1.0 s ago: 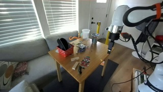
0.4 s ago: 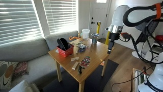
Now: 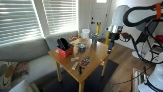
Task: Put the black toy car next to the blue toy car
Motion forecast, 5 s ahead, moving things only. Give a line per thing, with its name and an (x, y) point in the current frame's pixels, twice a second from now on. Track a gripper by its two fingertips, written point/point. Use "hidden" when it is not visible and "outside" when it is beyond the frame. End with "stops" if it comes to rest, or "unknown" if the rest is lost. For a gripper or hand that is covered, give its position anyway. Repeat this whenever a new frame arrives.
gripper: (110, 50)/(109, 53) (110, 50)/(109, 53) (110, 50)/(109, 53) (110, 50)/(109, 53) (110, 50)/(109, 53) (102, 50)/(98, 52) (95, 52)/(91, 55) (95, 52)/(90, 54) (91, 57)/(83, 58) (91, 60)/(82, 62) (84, 64)/(76, 66)

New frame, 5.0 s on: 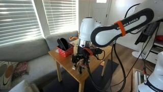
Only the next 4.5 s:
black toy car: (80, 70) (80, 70) (81, 70) (83, 65) (83, 57) (86, 51) (83, 50) (79, 49) stops
gripper: (84, 64)/(76, 66) (82, 69)/(77, 71) (83, 69)/(82, 70) (83, 64)/(81, 64) (85, 55)/(83, 55) (87, 51)/(85, 50) (86, 50)/(84, 49) (81, 49)/(80, 48) (80, 50)/(79, 49) (82, 47)/(80, 46)

